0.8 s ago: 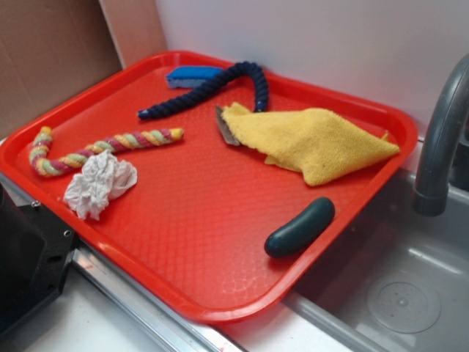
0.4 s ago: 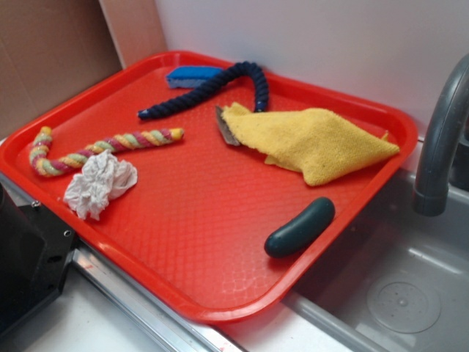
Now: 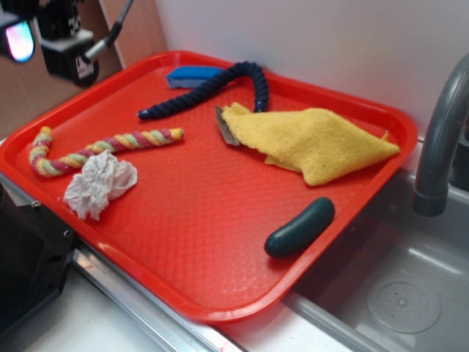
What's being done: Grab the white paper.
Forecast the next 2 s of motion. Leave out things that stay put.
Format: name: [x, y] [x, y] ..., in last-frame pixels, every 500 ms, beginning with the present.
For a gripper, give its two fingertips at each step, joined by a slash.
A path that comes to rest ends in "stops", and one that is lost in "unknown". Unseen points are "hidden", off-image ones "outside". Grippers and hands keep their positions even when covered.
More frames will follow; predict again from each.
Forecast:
crumpled white paper: [99, 184] [102, 186] [105, 188] [78, 134] [42, 10]
black robot gripper: [20, 61]/[79, 84] [60, 140]/[115, 158] [86, 188]/[135, 203] [77, 137]/[99, 144] [50, 7]/[67, 12]

